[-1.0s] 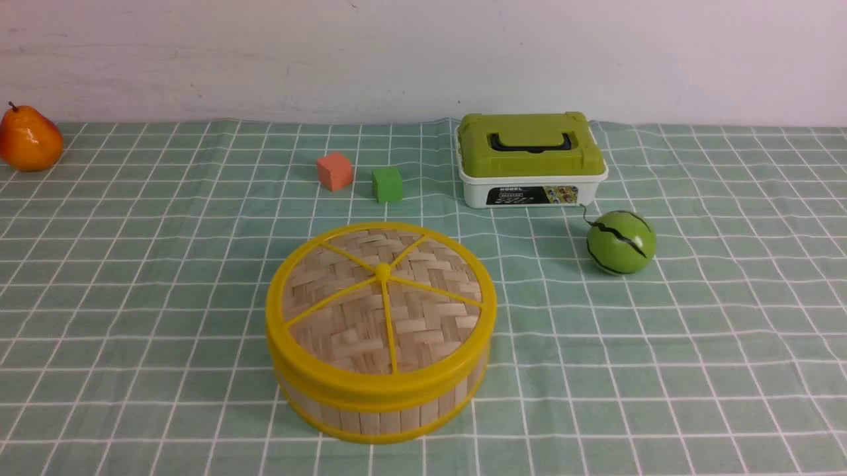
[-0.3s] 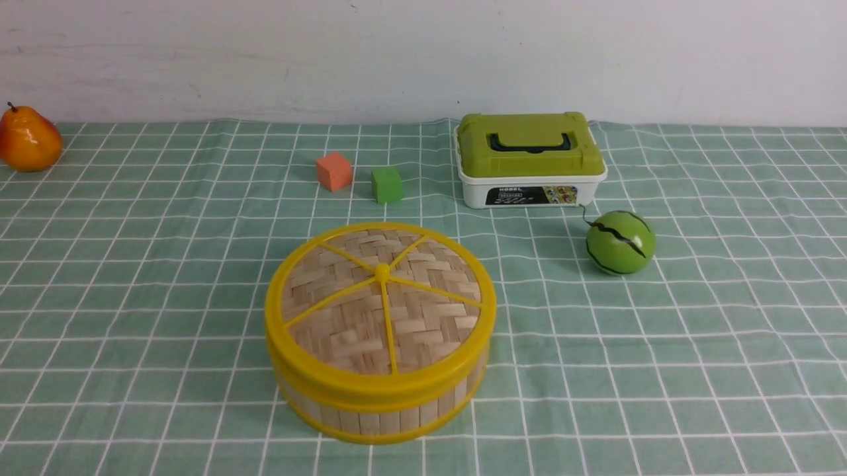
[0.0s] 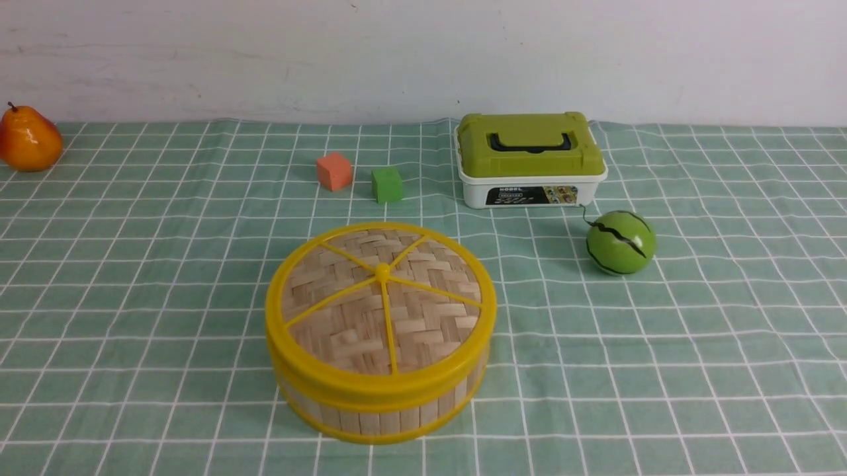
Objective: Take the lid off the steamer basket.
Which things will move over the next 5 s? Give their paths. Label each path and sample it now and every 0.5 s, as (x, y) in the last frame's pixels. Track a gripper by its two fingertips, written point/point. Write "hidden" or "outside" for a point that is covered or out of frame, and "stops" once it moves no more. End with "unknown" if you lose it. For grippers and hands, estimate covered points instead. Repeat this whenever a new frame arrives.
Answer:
woven steamer lid with yellow rim: (381, 313) (381, 313) (381, 313) (381, 313) (381, 313) (381, 313) (381, 313) (381, 313) (423, 311) (579, 304) (622, 342)
robot's right gripper: outside outside outside outside outside (695, 314)/(696, 311) (430, 243)/(444, 230) (359, 275)/(390, 248) (374, 274)/(380, 267) (519, 186)/(528, 179) (631, 320)/(640, 316)

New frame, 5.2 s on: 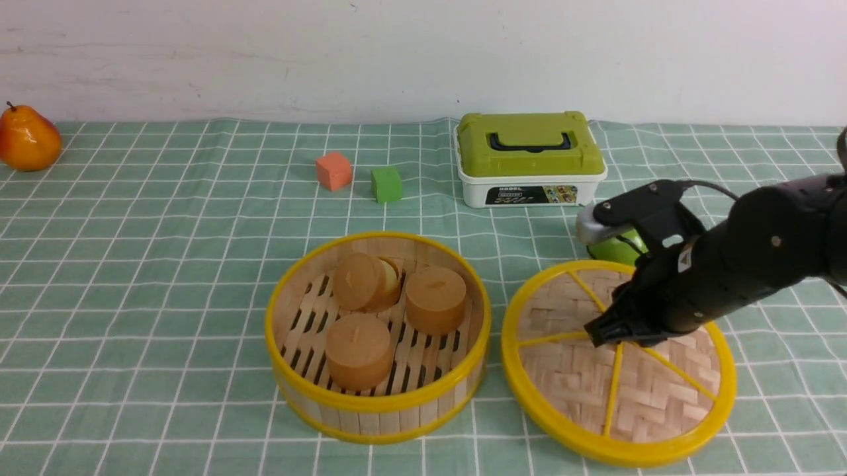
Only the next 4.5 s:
robot's right gripper: (614, 327)/(624, 323) (667, 250)/(700, 236) outside outside outside outside outside stops

